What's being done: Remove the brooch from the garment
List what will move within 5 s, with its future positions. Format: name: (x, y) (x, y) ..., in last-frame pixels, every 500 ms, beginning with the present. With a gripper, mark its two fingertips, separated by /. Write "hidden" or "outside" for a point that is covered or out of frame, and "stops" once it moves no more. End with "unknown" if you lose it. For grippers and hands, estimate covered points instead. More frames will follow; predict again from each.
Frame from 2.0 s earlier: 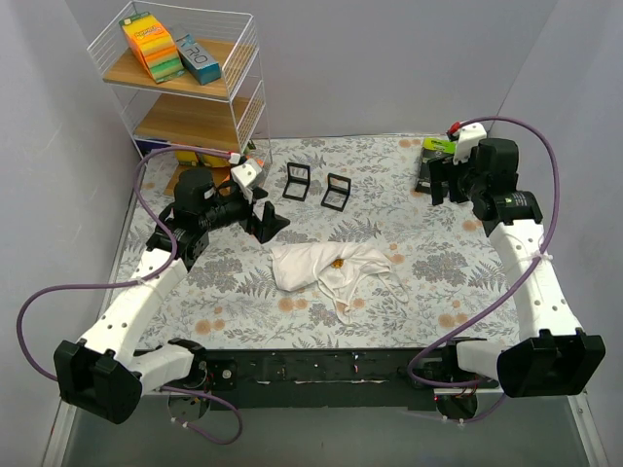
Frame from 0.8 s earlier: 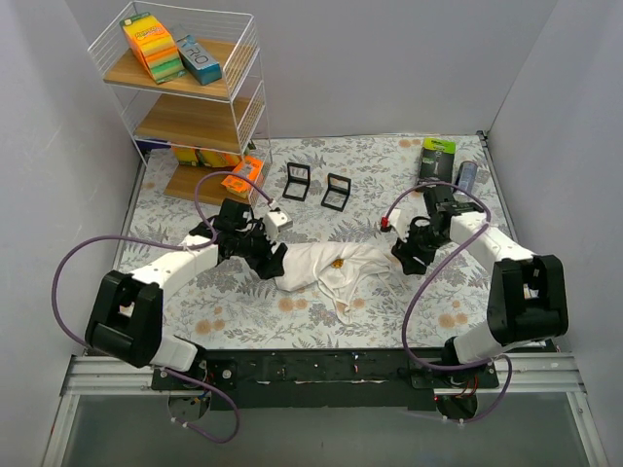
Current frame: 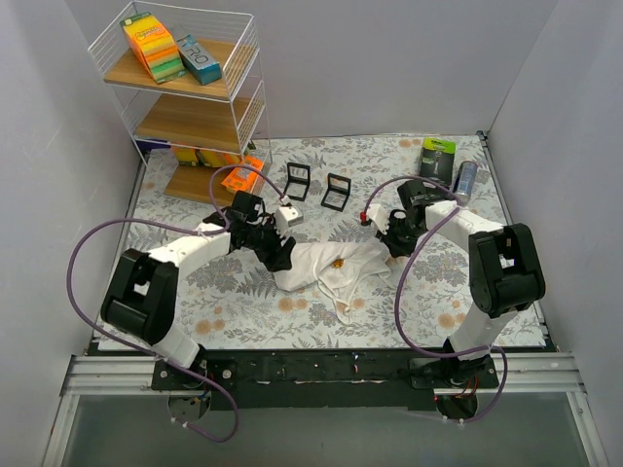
white garment: (331, 270) (332, 270) (329, 263) (324, 209) (318, 228) (327, 266) (329, 274) (329, 274) (330, 274) (321, 270) (320, 280)
round gold brooch: (337, 263) (337, 263) (335, 260) hidden hidden (344, 284) (344, 284) (344, 284) (343, 284) (329, 282) hidden
round silver brooch: hidden hidden (320, 258) hidden hidden (331, 292) (331, 292) (331, 292) (330, 291) (316, 288) hidden
robot's left gripper: (283, 253)/(292, 267) (287, 282)/(289, 292) (285, 272)/(285, 274) (259, 193)/(260, 195) (234, 215)/(235, 217) (261, 257)/(263, 259) (249, 249)/(267, 267) (257, 280)/(270, 299) (276, 279)/(277, 282) (261, 265)/(262, 267) (265, 206)/(266, 207)
robot's right gripper: (393, 255)/(393, 255) (391, 248)/(391, 248) (393, 242)/(393, 242) (407, 185)/(407, 185) (421, 180)/(421, 180) (401, 239)/(401, 239) (388, 240)/(399, 214) (394, 313)/(392, 286) (391, 325)/(387, 305) (384, 243)/(384, 243) (401, 149)/(401, 149)

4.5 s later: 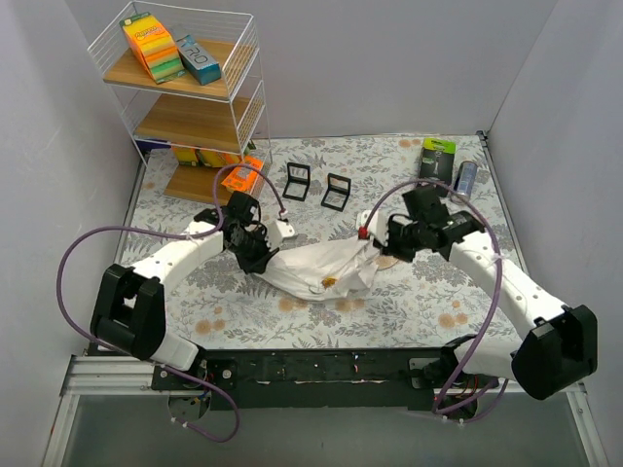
white garment: (321, 270) (320, 280) (320, 290) (320, 292) (320, 291) (321, 289) (322, 247) (330, 223) (318, 270) (311, 285) (311, 285)
round gold brooch: (329, 282) hidden hidden hidden hidden hidden hidden hidden (344, 306) stops
round silver brooch: (316, 288) hidden hidden hidden hidden hidden hidden hidden (328, 300) stops
robot's left gripper: (262, 270)/(263, 272) (266, 206)/(267, 208) (241, 269)/(245, 275) (251, 284)/(259, 296) (266, 312)/(269, 324) (269, 305)/(270, 308) (260, 238)/(261, 240) (262, 180)/(263, 182) (262, 293)/(261, 302) (297, 277)/(303, 291) (298, 268)/(308, 273)
robot's right gripper: (383, 253)/(383, 253) (399, 154)/(399, 154) (418, 230)/(418, 230) (419, 266)/(419, 266) (414, 258)/(414, 258) (414, 255)/(414, 255) (414, 187)/(414, 187) (436, 149)/(436, 149) (428, 277)/(434, 256) (398, 259)/(402, 242) (354, 294)/(352, 281)

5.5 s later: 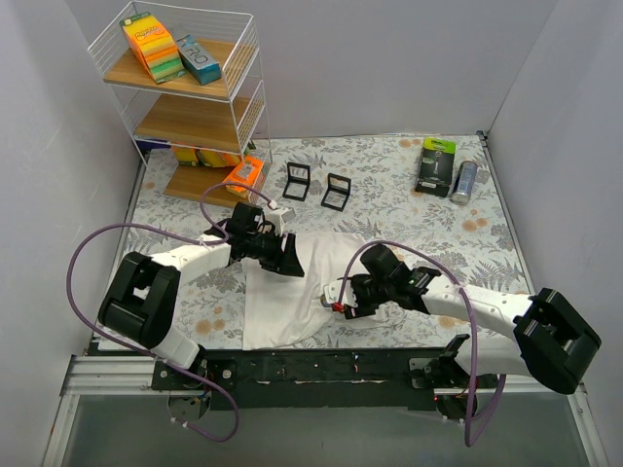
robot's right gripper: (347, 310)/(343, 293) (348, 320)/(342, 300) (348, 313)/(343, 296) (347, 312)/(342, 296) (346, 315)/(340, 298) (343, 293)/(341, 282) (341, 295)/(341, 281) (338, 304)/(337, 284) (340, 305)/(339, 287) (341, 289)/(341, 281) (343, 282)/(343, 279)

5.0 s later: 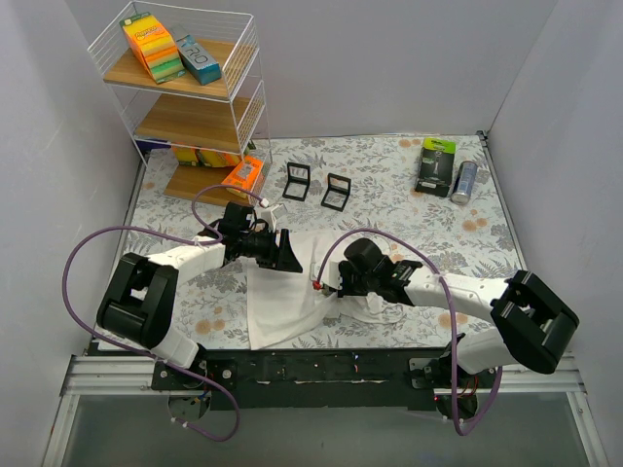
round gold brooch: hidden (340, 268) (340, 270) (340, 273) (341, 273) (343, 262) (342, 256) stops
round silver brooch: (328, 290) (331, 279) (331, 277) (331, 281) (332, 283) (332, 276) stops
robot's left gripper: (292, 268)/(302, 269) (295, 267)/(304, 269) (327, 256)/(331, 267) (337, 267)/(339, 275) (342, 272)/(342, 275) (340, 265)/(341, 266) (336, 256)/(336, 257) stops
robot's right gripper: (343, 282)/(343, 279) (350, 262)/(350, 262) (343, 273)/(343, 273) (344, 276)/(344, 276) (346, 276)/(346, 276) (354, 265)/(358, 256) (344, 262)/(351, 252) (342, 269)/(351, 258) (348, 255)/(355, 246) (344, 256)/(348, 250) (343, 259)/(344, 257)

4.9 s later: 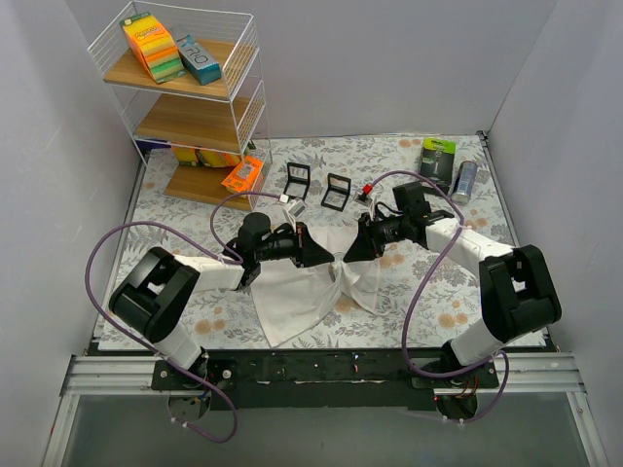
robot's left gripper: (334, 257)/(334, 257) (334, 257)/(335, 258) (334, 254)/(338, 256) (338, 255)/(340, 257) (340, 254)/(341, 254) (341, 250)/(343, 250) (338, 244)/(343, 244) (334, 241)/(337, 241) (325, 245)/(331, 246) (325, 247)/(330, 256) (333, 252)/(336, 259)
robot's right gripper: (343, 258)/(345, 256) (344, 259)/(344, 259) (343, 255)/(343, 255) (343, 254)/(343, 254) (344, 252)/(344, 252) (345, 249)/(345, 249) (348, 244)/(348, 244) (345, 245)/(345, 245) (339, 255)/(339, 255) stops

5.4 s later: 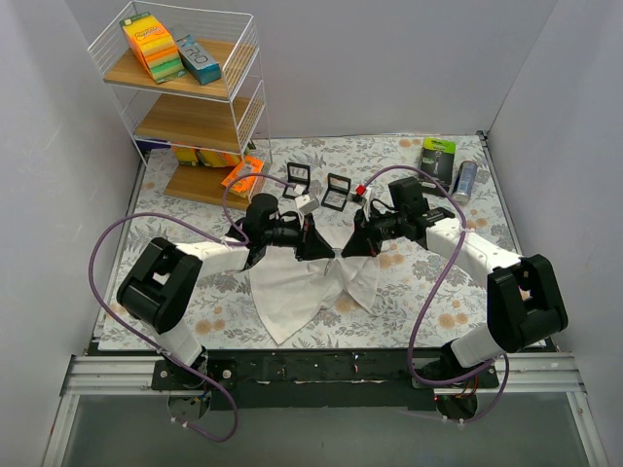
robot's right gripper: (341, 253)/(341, 253) (341, 259)/(345, 250) (341, 254)/(342, 251) (340, 250)/(340, 250) (344, 257)/(344, 256) (337, 263)/(343, 250) (338, 258)/(338, 258) (342, 274)/(344, 267) (342, 248)/(346, 239) (339, 250)/(341, 243) (337, 252)/(340, 245)

